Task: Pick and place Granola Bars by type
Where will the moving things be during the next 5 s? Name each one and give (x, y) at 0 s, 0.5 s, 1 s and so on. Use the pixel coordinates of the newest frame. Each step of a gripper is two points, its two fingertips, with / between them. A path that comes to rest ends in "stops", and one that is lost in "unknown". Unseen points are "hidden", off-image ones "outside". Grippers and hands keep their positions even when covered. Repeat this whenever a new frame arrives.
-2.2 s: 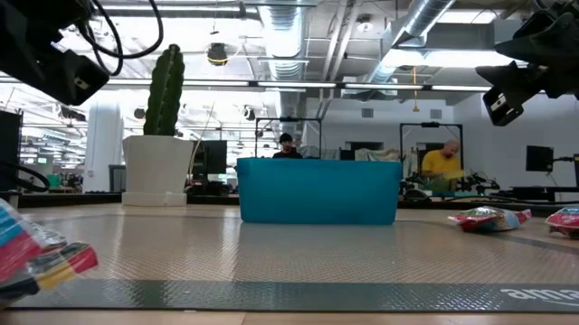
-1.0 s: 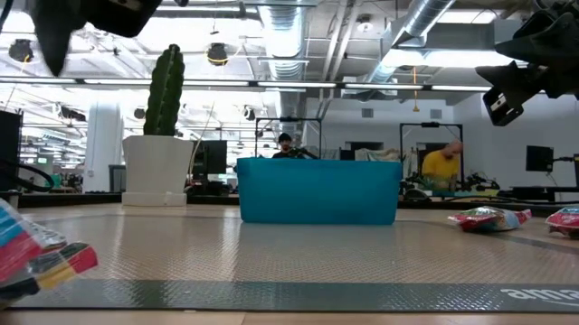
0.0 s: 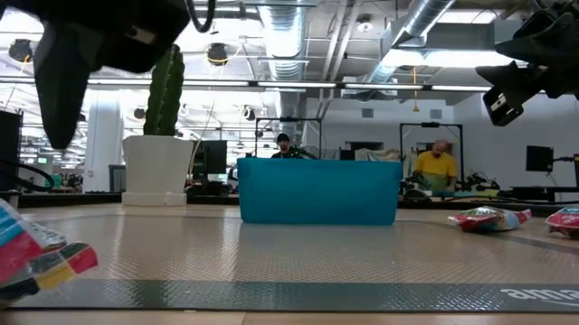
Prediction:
colorful wrapped granola bar: (24, 251) (17, 253) (11, 255) (63, 185) (237, 5) (295, 6) (299, 72) (302, 122) hidden hidden hidden
robot's left gripper: (55, 139)/outside (36, 266)/outside outside (27, 194)/outside outside outside (315, 64)/(317, 61) (298, 156)/(299, 156) (297, 177)/(299, 177) (280, 150)/(283, 147) (179, 144)/(173, 136)

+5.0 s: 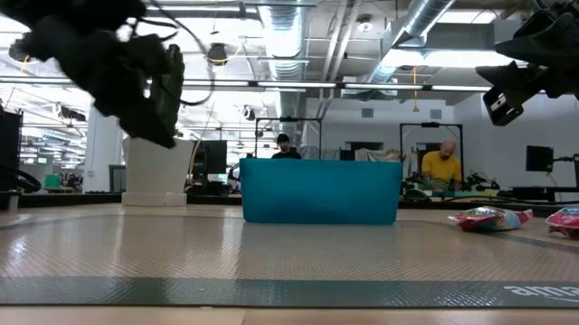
robot's left gripper: (179, 144)/(173, 136) (154, 119)/(144, 107) (154, 109)/(145, 98) (152, 95)/(141, 85) (146, 96)/(131, 87) stops
robot's right gripper: (494, 54)/(479, 70) (494, 54)/(479, 70) (494, 54)/(479, 70) (495, 54)/(479, 70) (494, 54)/(479, 70) (494, 53)/(479, 69) (493, 50)/(483, 72) (490, 100)/(485, 115) (498, 98)/(492, 108) outside/(565, 123) outside

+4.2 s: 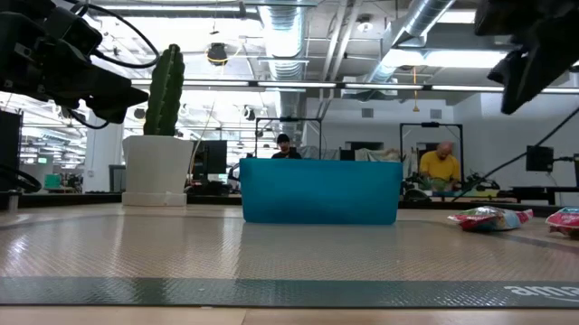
colorful wrapped granola bar: (567, 221) (567, 220) (567, 218) (565, 217) (560, 216) (466, 114) (370, 59) (339, 95) (340, 127) hidden hidden
robot's right gripper: (523, 101)/(508, 112) outside outside outside outside (514, 127)/(508, 132) (350, 51)/(352, 59) (322, 93)/(322, 96) (330, 130)/(328, 130) (328, 138)/(325, 138) (359, 112)/(348, 115)

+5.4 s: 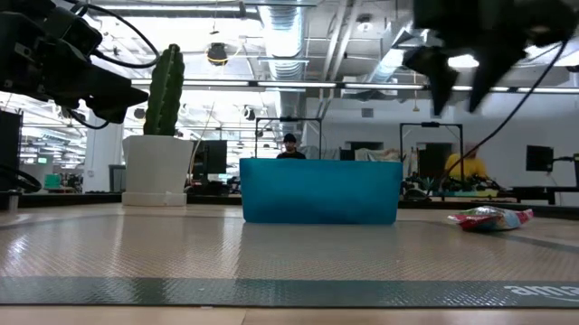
colorful wrapped granola bar: (489, 218) (489, 218) (489, 218) (469, 180) (448, 142) (418, 118) (376, 115) (333, 111) (311, 137) hidden hidden
robot's right gripper: (466, 110)/(438, 113) (517, 173)/(478, 170) (531, 212)/(489, 206) (507, 231)/(475, 224) (498, 223)/(483, 221) (413, 61)/(406, 68) (356, 9)/(353, 18) (323, 74)/(323, 79) (315, 137)/(315, 140) (326, 156)/(325, 158) (328, 152)/(326, 159)

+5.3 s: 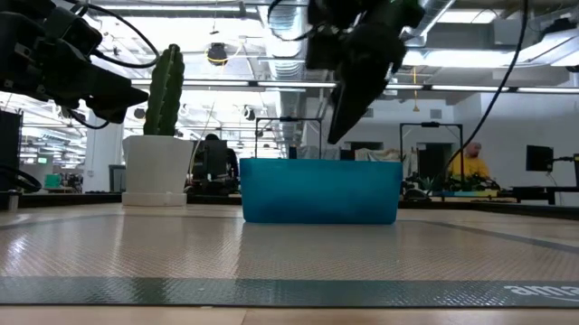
robot's right gripper: (338, 135)/(331, 145) (402, 102)/(392, 119) (448, 88)/(434, 109) (464, 84)/(445, 105) (476, 85)/(456, 104) (471, 83)/(455, 105) stops

